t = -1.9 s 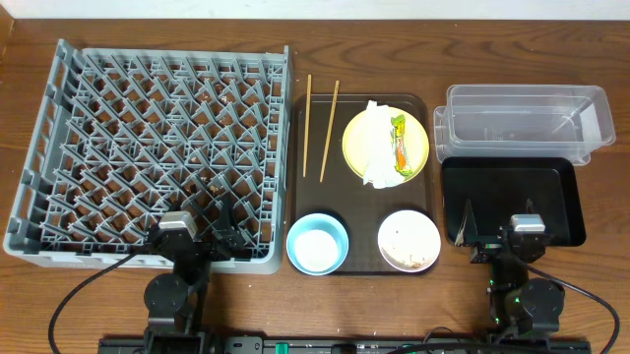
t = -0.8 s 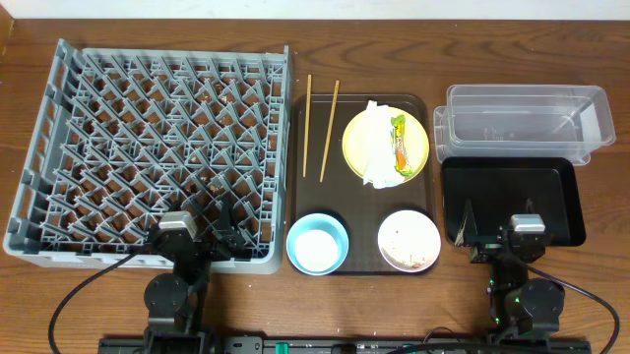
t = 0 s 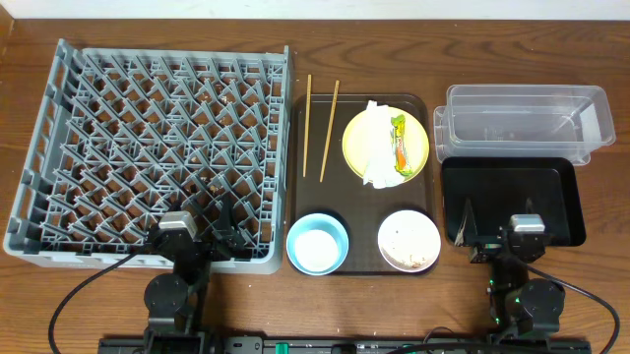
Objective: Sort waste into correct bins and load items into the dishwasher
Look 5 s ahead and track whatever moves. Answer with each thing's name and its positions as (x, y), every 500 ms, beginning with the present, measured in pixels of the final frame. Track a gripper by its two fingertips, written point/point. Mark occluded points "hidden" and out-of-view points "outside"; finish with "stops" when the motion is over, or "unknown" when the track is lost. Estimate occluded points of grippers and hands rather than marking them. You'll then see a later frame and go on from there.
white paper napkin: (380, 145) (380, 145) (380, 145) (380, 145) (380, 146) (381, 139) (404, 124) (485, 134) (498, 134) stops
robot's left gripper: (180, 203)/(227, 199) (186, 191)/(233, 192) (171, 171)/(223, 160) stops
robot's right gripper: (467, 201)/(523, 201) (456, 201)/(513, 189) (458, 150)/(512, 142) (411, 136)/(455, 131) (379, 142)/(402, 139) (377, 151)/(379, 150) (407, 111)/(407, 111) (509, 109)/(509, 109) (478, 82)/(493, 96) (385, 138)/(416, 137) (395, 149)/(395, 149)

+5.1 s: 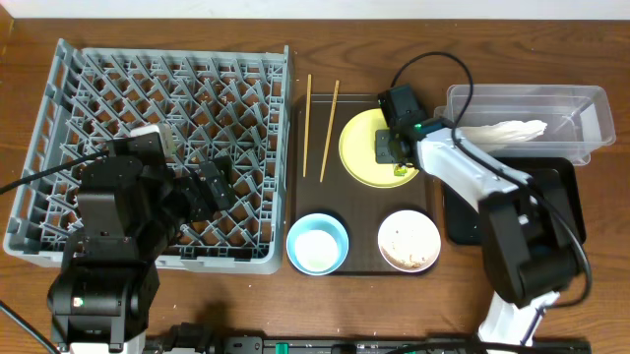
green and orange snack wrapper: (398, 148) (490, 129) (484, 137) (484, 137) (484, 137) (484, 137) (484, 137) hidden hidden hidden hidden
white cup: (316, 250) (316, 250) (316, 250) (316, 250) (316, 249) (323, 234) (345, 177) (345, 154) (328, 174) (329, 170) (299, 164)
robot's left gripper: (176, 172)/(227, 160) (176, 172)/(227, 160) (176, 172)/(227, 160) (182, 183)/(233, 171) (179, 185)/(230, 172) (179, 186)/(230, 173) (220, 165)/(263, 160) (289, 157)/(304, 166) (314, 170)/(317, 191) (314, 171)/(317, 186) (278, 167)/(294, 169)
robot's right gripper: (395, 146)/(395, 146) (501, 105)/(501, 105) (498, 106)/(510, 126) (398, 149)/(417, 150) (333, 241)/(351, 226) (338, 235)/(338, 235) (379, 142)/(379, 142) (358, 141)/(358, 141) (334, 154)/(334, 154) (334, 151)/(334, 151) (349, 144)/(361, 123)

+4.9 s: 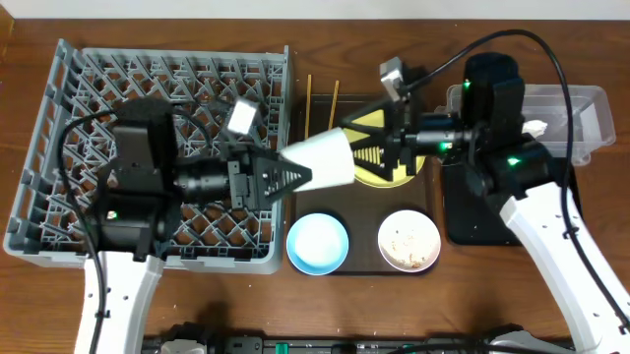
white cup: (319, 160) (219, 177) (136, 219) (124, 224) (140, 232) (140, 232) hidden hidden hidden hidden hidden
pale pink bowl: (408, 241) (408, 241) (408, 241) (408, 241) (408, 241) (408, 241) (408, 234) (409, 230) (455, 185) (491, 179) (498, 174)
rice and food scraps: (409, 248) (409, 248) (409, 248) (409, 248) (409, 248) (409, 248) (409, 240) (409, 236) (456, 193) (495, 207) (495, 216)
robot's left gripper: (295, 165)/(306, 172) (186, 203)/(213, 186) (116, 247)/(142, 217) (106, 239)/(128, 209) (113, 242)/(144, 197) (189, 195)/(233, 179) (191, 195)/(240, 187) stops
robot's right gripper: (341, 148)/(349, 123) (359, 168)/(385, 157) (353, 178)/(385, 163) (355, 177)/(388, 161) (355, 178)/(388, 162) (369, 196)/(397, 194) (370, 230)/(387, 228) (380, 234)/(380, 234) (425, 169)/(425, 169) (483, 171)/(483, 171) (491, 170)/(491, 170)

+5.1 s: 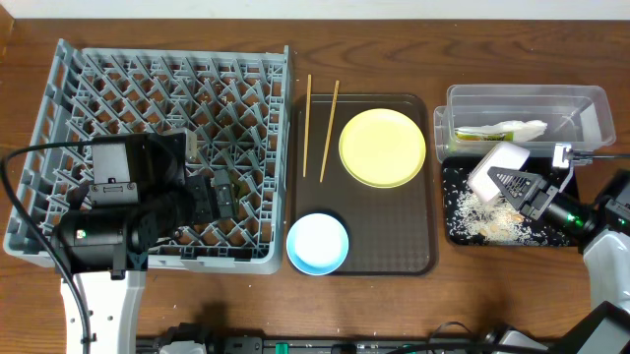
pale pink bowl: (498, 172) (499, 178) (500, 181) (500, 180) (499, 179) (487, 180) (430, 200) (396, 219) (383, 225) (391, 219) (393, 223)
robot's left gripper: (189, 194)/(240, 186) (189, 193)/(240, 186) (189, 193)/(240, 185) (189, 193)/(240, 185) (189, 193)/(240, 186) (189, 194)/(240, 186) (190, 194)/(240, 187) (189, 194)/(240, 186) (197, 179)/(243, 173) (283, 124)/(312, 128) (320, 114)/(336, 118)
robot's right gripper: (491, 170)/(491, 170) (494, 170)/(494, 170) (491, 174)/(491, 174) (492, 175)/(492, 175) (491, 173)/(491, 173) (489, 172)/(489, 172) (430, 188)/(430, 188) (375, 241)/(375, 241) (361, 207)/(385, 198) (420, 151)/(449, 156) (422, 164)/(451, 169)

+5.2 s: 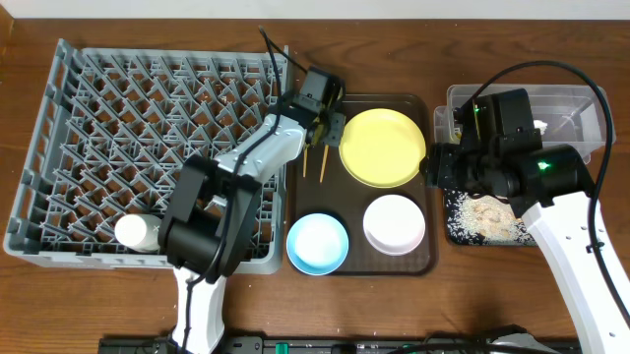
wooden chopstick: (330, 131) (324, 130) (304, 133) (270, 155) (265, 159) stops
wooden chopstick: (307, 126) (307, 126) (307, 126) (307, 126) (307, 126) (307, 126) (307, 126) (315, 128) (322, 132) (302, 136) (274, 147)
robot's left gripper: (321, 123)/(336, 126) (326, 131)/(328, 131) (301, 126)/(303, 126) (260, 148)/(266, 149) (266, 143)/(279, 144) (306, 112)/(324, 115) (303, 117)/(320, 121) (307, 127)/(321, 131) (324, 134)/(326, 135) (308, 123)/(311, 123) (267, 156)/(270, 156)

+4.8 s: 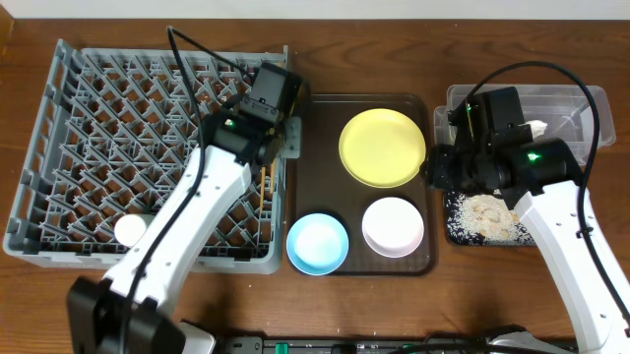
pale pink bowl: (393, 227) (393, 227) (393, 227) (393, 227) (393, 227) (392, 231) (333, 183) (246, 105) (223, 85) (227, 92) (224, 92)
wooden chopstick: (276, 139) (273, 160) stops
robot's left gripper: (274, 134)/(277, 134) (262, 157)/(274, 157) (257, 151)/(289, 152) (297, 171)/(329, 178) (349, 201)/(374, 212) (373, 226)/(375, 227) (324, 168)/(325, 169) (191, 93)/(192, 93) (206, 88)/(208, 88) (211, 89)/(212, 89) (204, 89)/(205, 89)
robot's right gripper: (422, 170)/(444, 174) (422, 170)/(444, 174) (421, 170)/(444, 174) (447, 168)/(469, 175) (509, 163)/(547, 199) stops

